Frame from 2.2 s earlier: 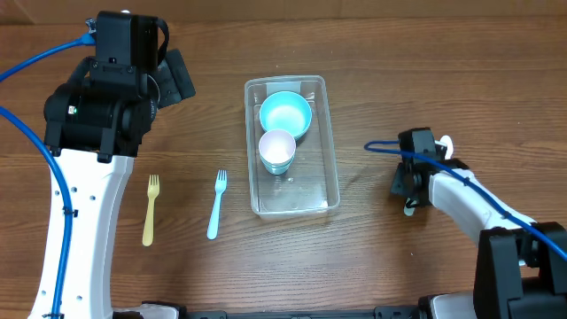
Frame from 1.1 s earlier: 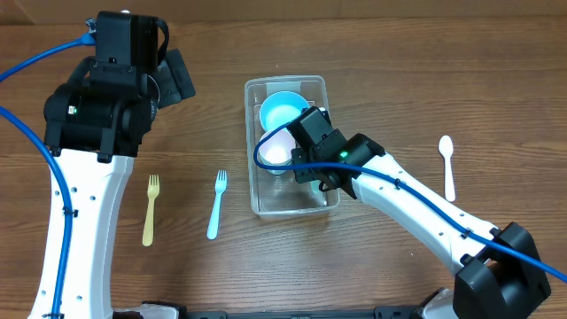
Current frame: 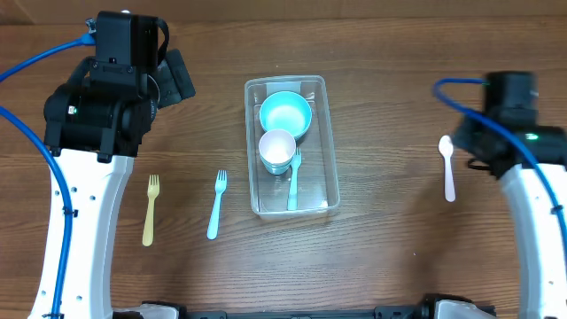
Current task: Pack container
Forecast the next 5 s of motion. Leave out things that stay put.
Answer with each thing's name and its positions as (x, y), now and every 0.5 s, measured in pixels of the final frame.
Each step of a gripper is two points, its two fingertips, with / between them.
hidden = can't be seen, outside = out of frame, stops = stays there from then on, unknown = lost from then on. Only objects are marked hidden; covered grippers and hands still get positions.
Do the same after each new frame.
white plastic spoon: (447, 167) (447, 167) (447, 167) (447, 167) (446, 167) (439, 166) (439, 166) (440, 166) (442, 167) (399, 143) (348, 139)
robot's right gripper: (471, 133)/(496, 145) (460, 189)/(467, 197) (428, 182)/(436, 188) (453, 171)/(453, 171) (461, 188)/(461, 188) (441, 186)/(441, 186) (447, 175)/(453, 179) (434, 157)/(456, 170) (438, 162)/(445, 165) (427, 151)/(429, 151) (331, 131)/(333, 131)

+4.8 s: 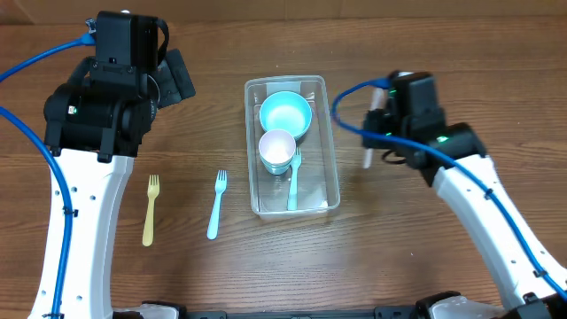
white plastic spoon: (373, 128) (311, 156) (313, 172) stops
light blue plastic fork: (217, 204) (217, 204) (217, 204) (217, 204) (217, 204) (217, 204) (217, 204) (215, 204) (228, 192) (264, 164) (299, 136)
robot's left gripper: (117, 90)/(173, 71) (117, 90)/(173, 71) (117, 90)/(173, 71) (117, 90)/(173, 71) (117, 90)/(173, 71) (125, 89)/(181, 71) (193, 181)/(231, 178) (207, 207)/(232, 209) (209, 203)/(212, 203) (210, 165)/(212, 165) (297, 134)/(299, 134)
robot's right gripper: (368, 124)/(370, 124) (309, 148)/(311, 147) (308, 155)/(327, 152) (445, 110)/(494, 133) stops

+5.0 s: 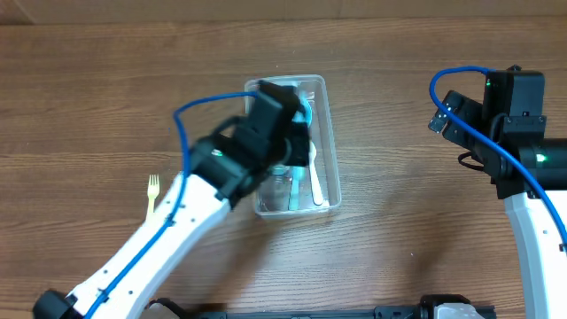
light blue plastic fork: (299, 136) (305, 154) (312, 172) stops
robot's left gripper: (297, 134)/(299, 134) (312, 154)/(327, 154) (167, 166)/(211, 158) (124, 229)/(168, 202) (105, 247)/(137, 214) (112, 269)/(142, 233) (120, 267)/(148, 230) (136, 194)/(172, 175) (150, 211)/(177, 199) (144, 217)/(169, 203) (154, 210)/(163, 205)

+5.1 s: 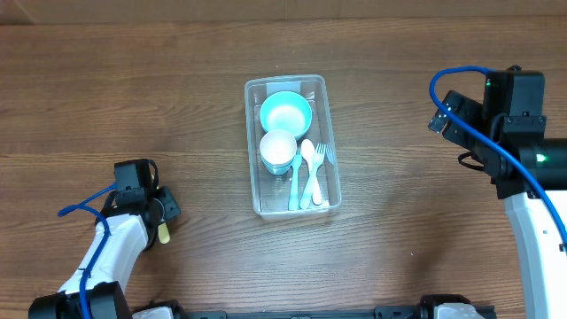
yellow plastic fork: (158, 209) (156, 209) (192, 193) (256, 166) (306, 149) (301, 164) stops
robot's left gripper: (153, 210)/(164, 205) (156, 211)/(159, 210) (152, 166)/(154, 166) (271, 131)/(273, 131) (302, 147)/(314, 147) (209, 105)/(266, 102) (147, 108)/(204, 92) (168, 107)/(221, 95) (176, 112)/(225, 104) stops
robot's right gripper: (445, 110)/(494, 133) (445, 110)/(494, 133) (445, 110)/(494, 133) (445, 110)/(494, 133) (445, 110)/(494, 133) (445, 110)/(494, 133) (445, 110)/(494, 133) (445, 110)/(494, 133) (445, 110)/(494, 133) (445, 110)/(494, 133) (492, 151)/(542, 168)

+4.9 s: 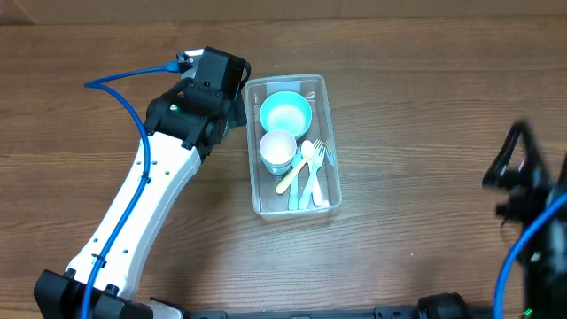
robot's left gripper: (175, 112)/(225, 103) (175, 111)/(224, 103) (175, 111)/(224, 103) (175, 111)/(224, 103) (175, 111)/(224, 103) (84, 141)/(148, 119) (87, 217)/(135, 194) (133, 186)/(177, 177) (141, 189)/(189, 185) stops
robot's right gripper: (515, 126)/outside (444, 165)/(485, 173) (404, 177)/(449, 176) (395, 184)/(440, 181) stops

